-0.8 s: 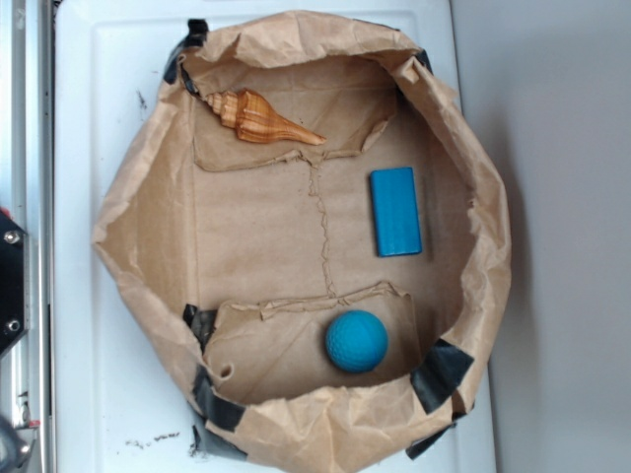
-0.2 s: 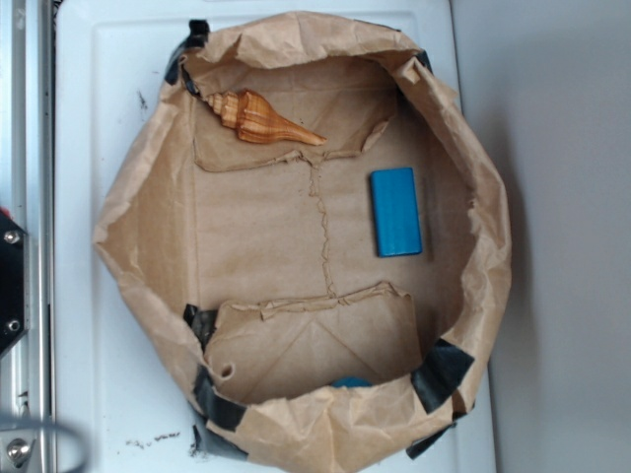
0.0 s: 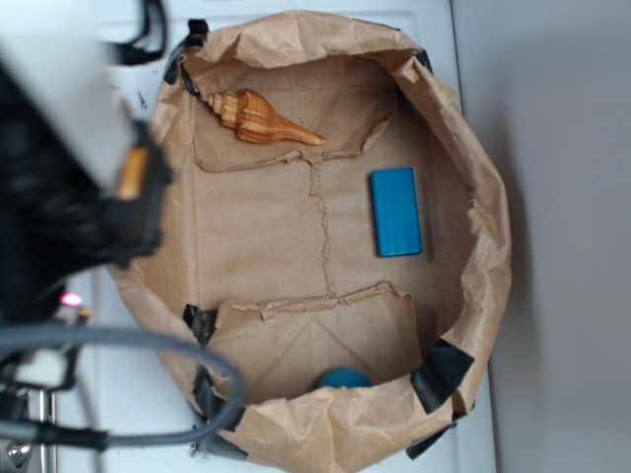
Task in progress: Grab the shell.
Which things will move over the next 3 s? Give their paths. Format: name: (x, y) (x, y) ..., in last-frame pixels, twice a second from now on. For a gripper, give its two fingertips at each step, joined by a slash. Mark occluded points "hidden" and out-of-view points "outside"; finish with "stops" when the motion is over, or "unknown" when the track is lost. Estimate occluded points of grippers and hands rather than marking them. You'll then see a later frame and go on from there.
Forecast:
orange spiral seashell: (258, 118) hidden (258, 118) (258, 118) (258, 118) (253, 123) (248, 127)
blue dimpled ball: (344, 398) (323, 398) (325, 402) (325, 401) (321, 399) stops
black robot gripper: outside (213, 212)/(256, 89) (266, 187)/(302, 92) (276, 164)/(306, 89) (271, 154)/(299, 90) (276, 157)/(301, 103) (274, 156)/(294, 110)

